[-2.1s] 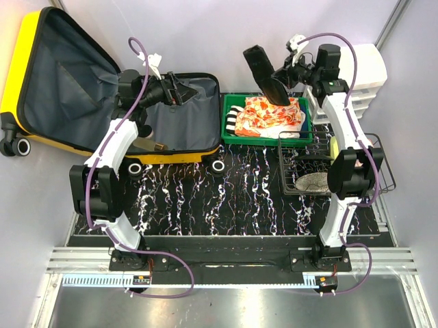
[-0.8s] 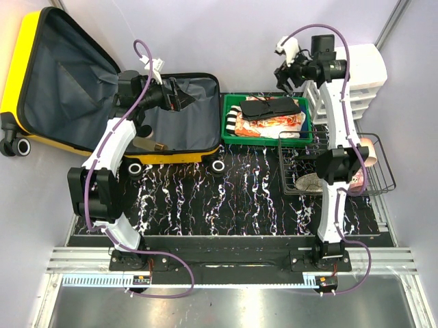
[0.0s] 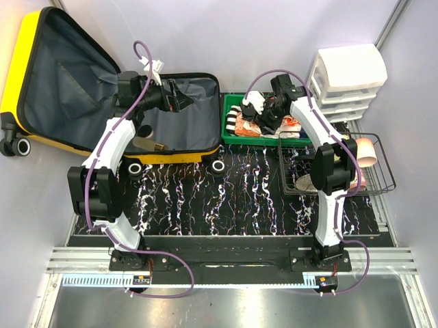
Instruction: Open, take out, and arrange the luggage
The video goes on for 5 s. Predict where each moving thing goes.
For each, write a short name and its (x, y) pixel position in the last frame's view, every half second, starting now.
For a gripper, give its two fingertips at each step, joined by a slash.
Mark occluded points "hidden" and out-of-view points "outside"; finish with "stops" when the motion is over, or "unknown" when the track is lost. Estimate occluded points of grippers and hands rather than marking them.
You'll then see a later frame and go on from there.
black flat pouch: (270, 109) (270, 108) (269, 104) (269, 101) (266, 95) stops
green basket of folded clothes: (267, 120) (267, 119) (267, 117) (266, 114) (264, 109) stops
frosted bottle with gold cap: (149, 144) (149, 144) (149, 144) (149, 144) (149, 144) (149, 144) (149, 144) (149, 143) (160, 119) (188, 102) (203, 93)
robot's left gripper: (179, 98)/(193, 100) (179, 99)/(193, 101) (176, 99)/(190, 100) (172, 101)/(187, 102) (163, 107)/(180, 108) (140, 116)/(154, 129) (151, 135)/(149, 151) (155, 142)/(154, 150) (161, 119)/(165, 127) (193, 96)/(197, 100) (209, 89)/(210, 93)
robot's right gripper: (263, 134)/(267, 125) (261, 137)/(262, 129) (260, 141)/(260, 138) (257, 130)/(257, 130) (255, 124)/(254, 119) (253, 120)/(257, 100) (246, 107)/(258, 88) (256, 89)/(272, 81) (254, 76)/(268, 72) (230, 78)/(239, 75) (211, 89)/(218, 83)

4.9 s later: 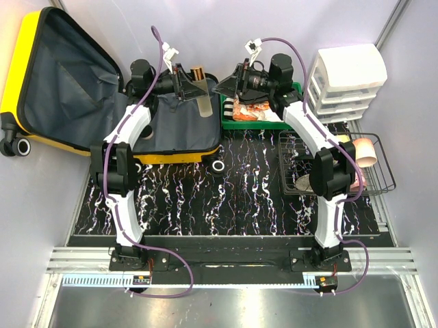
frosted bottle with gold cap: (202, 92) (206, 98) (207, 101) (206, 102) (215, 89) (277, 60) (359, 22) (373, 35) (371, 38) (372, 34) (367, 38)
robot's left gripper: (206, 88)/(208, 92) (212, 95)/(213, 98) (212, 99)/(213, 102) (211, 100)/(212, 103) (202, 93)/(209, 102) (185, 84)/(198, 96) (184, 86)/(198, 97) (184, 86)/(197, 98) (184, 96)/(197, 106) (184, 97)/(197, 106) (207, 78)/(222, 90)
robot's right gripper: (212, 89)/(220, 84) (206, 84)/(214, 77) (200, 90)/(208, 85) (200, 90)/(204, 87) (211, 76)/(216, 74) (274, 49)/(280, 48) (368, 2)/(378, 2) (377, 21)/(386, 22) (374, 26)/(383, 27) (375, 22)/(384, 24) (370, 26)/(379, 27)

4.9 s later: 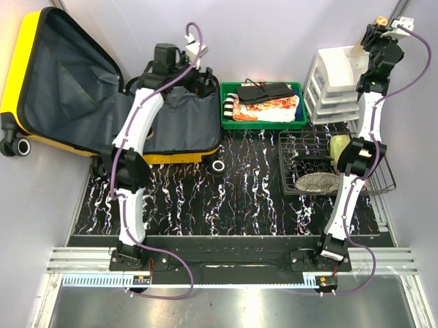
frosted bottle with gold cap: (368, 38) (356, 38) (346, 43) (338, 48) (336, 48) (335, 48) (334, 48) (334, 48) (334, 48) (334, 51) (333, 58)
white plastic drawer organizer: (344, 83) (344, 83) (344, 83) (344, 83) (344, 83) (344, 83) (344, 83) (344, 83) (344, 83) (344, 87) (344, 92)
robot's left gripper: (201, 78)/(216, 90) (212, 92)/(227, 103) (209, 90)/(225, 101) (208, 91)/(224, 102) (207, 91)/(223, 102) (205, 93)/(221, 103) (203, 96)/(218, 107) stops
robot's right gripper: (371, 26)/(380, 27) (359, 25)/(368, 26) (344, 27)/(352, 28) (339, 38)/(347, 39) (336, 33)/(351, 33) (346, 30)/(366, 31) (363, 51)/(380, 49) (352, 72)/(364, 72) (345, 78)/(353, 78) (348, 81)/(348, 81) (346, 91)/(346, 91)

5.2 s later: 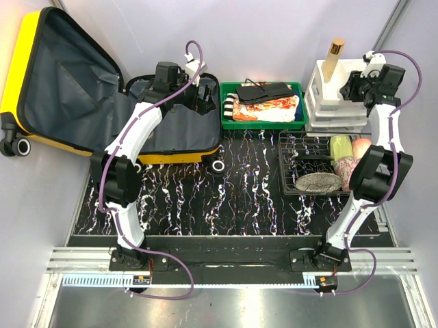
frosted bottle with gold cap: (332, 60) (332, 60) (332, 60) (338, 58) (369, 44) (384, 42) (380, 53) stops
robot's left gripper: (199, 96)/(215, 106) (198, 96)/(214, 106) (195, 98)/(212, 107) (194, 97)/(210, 106) (195, 97)/(211, 107) (191, 98)/(207, 107) (186, 100)/(202, 108) (158, 101)/(176, 104) (135, 112)/(152, 123) (163, 142)/(170, 154) (174, 138)/(175, 141)
robot's right gripper: (341, 91)/(349, 90) (333, 65)/(353, 62) (323, 48)/(342, 45) (332, 47)/(342, 46) (368, 26)/(379, 27) (388, 23)/(399, 25) (379, 40)/(389, 41) (374, 33)/(397, 34) (357, 15)/(383, 9) (308, 58)/(326, 54) (305, 60)/(322, 56)

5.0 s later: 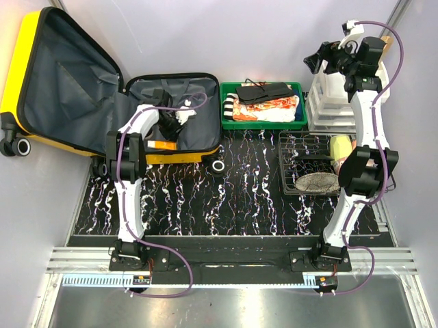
orange tube with white cap: (162, 145) (152, 140) (149, 143) (149, 142) (156, 129) (184, 108) (216, 100) (222, 97) (227, 94) (291, 70) (358, 42)
robot's left gripper: (174, 139)/(175, 141) (160, 122)/(167, 132) (138, 133)/(146, 144) (146, 136)/(151, 145) (153, 137)/(154, 139) (193, 101)/(195, 104) (218, 100)/(220, 102) (219, 100)/(221, 102) (217, 98)/(225, 106) (204, 95)/(218, 109) (204, 95)/(219, 109)
robot's right gripper: (305, 60)/(322, 56) (302, 63)/(318, 60) (300, 66)/(316, 63) (297, 69)/(312, 66) (295, 71)/(310, 69) (258, 67)/(269, 70) (224, 83)/(236, 85) (219, 93)/(228, 94) (225, 93)/(225, 93) (294, 64)/(294, 64) (382, 34)/(382, 34)

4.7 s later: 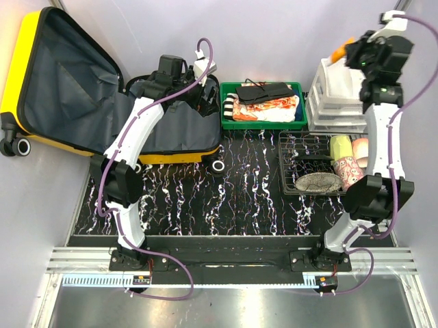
orange tube with white cap: (340, 52) (373, 34) (366, 51) (364, 62) (363, 66) stops
small round jar with black lid: hidden hidden hidden hidden (146, 128) (146, 128) (146, 128) (146, 128) (146, 129) (146, 131) (155, 127)
robot's left gripper: (205, 95)/(219, 109) (203, 96)/(218, 109) (199, 100)/(214, 113) (196, 100)/(212, 113) (188, 102)/(204, 115) (144, 97)/(163, 106) (134, 119)/(150, 128) (138, 124)/(154, 131) (140, 123)/(156, 128) (141, 127)/(156, 130) (143, 131)/(154, 133)
robot's right gripper: (347, 47)/(347, 47) (382, 29)/(382, 29) (371, 49)/(371, 49) (365, 58)/(365, 58) (359, 52)/(373, 54) (360, 36)/(379, 37) (312, 50)/(331, 47) (301, 62)/(319, 60) stops

